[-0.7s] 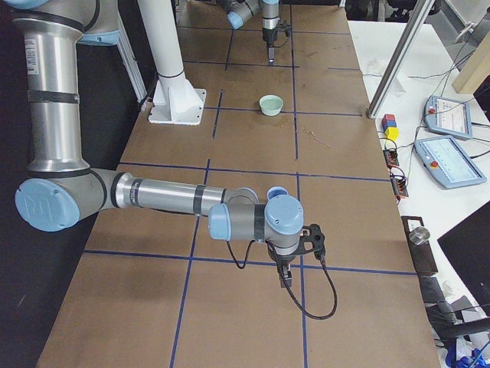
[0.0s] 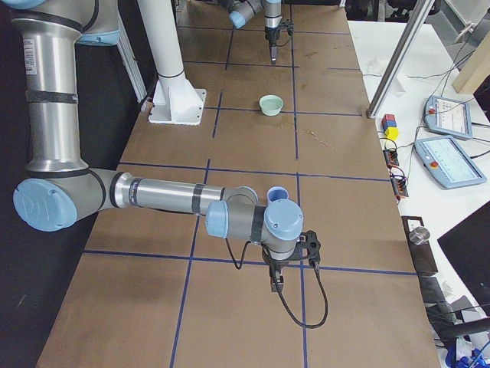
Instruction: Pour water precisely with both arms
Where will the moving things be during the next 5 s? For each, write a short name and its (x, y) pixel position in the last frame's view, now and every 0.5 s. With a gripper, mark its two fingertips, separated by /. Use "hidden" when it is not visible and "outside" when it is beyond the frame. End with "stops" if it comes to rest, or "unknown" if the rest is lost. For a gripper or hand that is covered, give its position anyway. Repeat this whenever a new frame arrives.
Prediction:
light green bowl: (271, 105) (271, 105) (271, 105) (271, 105) (271, 105) (271, 105) (274, 89) (276, 72) (278, 56) (277, 39) (277, 34)
robot's left gripper: (274, 57)/(275, 65) (269, 70)/(272, 79) (268, 86)/(272, 94) (267, 92)/(272, 100) (269, 97)/(271, 100) (270, 99)/(270, 99) (273, 93)/(274, 94) (275, 74)/(275, 75) (278, 51)/(278, 51) (281, 31)/(281, 31) (279, 29)/(279, 29)

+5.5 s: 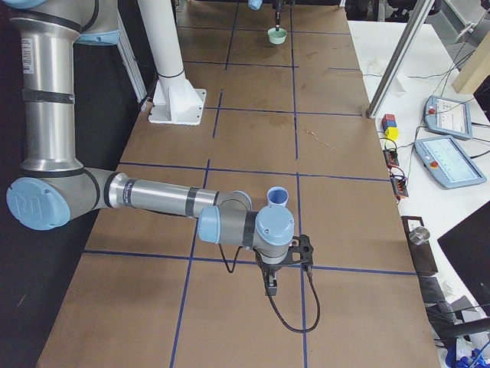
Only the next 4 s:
light green bowl: (277, 36) (275, 39) (274, 42) (272, 44) stops
robot's left gripper: (279, 31)/(279, 31) (277, 34)/(277, 34) (275, 38)/(275, 38) (273, 39)/(273, 40) (274, 38)/(273, 40) (278, 32)/(277, 36) (284, 16)/(281, 22) outside/(280, 1) outside

